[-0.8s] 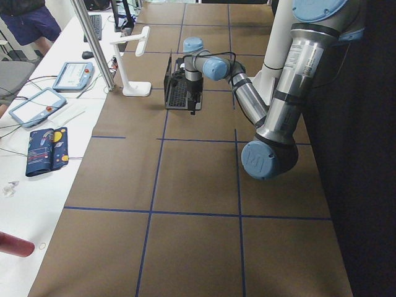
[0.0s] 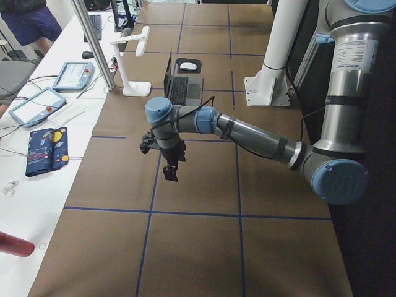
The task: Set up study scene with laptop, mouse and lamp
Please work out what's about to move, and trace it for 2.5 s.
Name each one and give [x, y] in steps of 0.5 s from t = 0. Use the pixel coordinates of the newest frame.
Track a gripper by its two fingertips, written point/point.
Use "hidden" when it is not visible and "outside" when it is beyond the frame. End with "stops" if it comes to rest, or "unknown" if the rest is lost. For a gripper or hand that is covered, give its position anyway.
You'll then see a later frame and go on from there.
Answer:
robot's left gripper: [176, 181]/[183, 163] [177, 212]/[181, 190] [178, 219]/[183, 196] stops

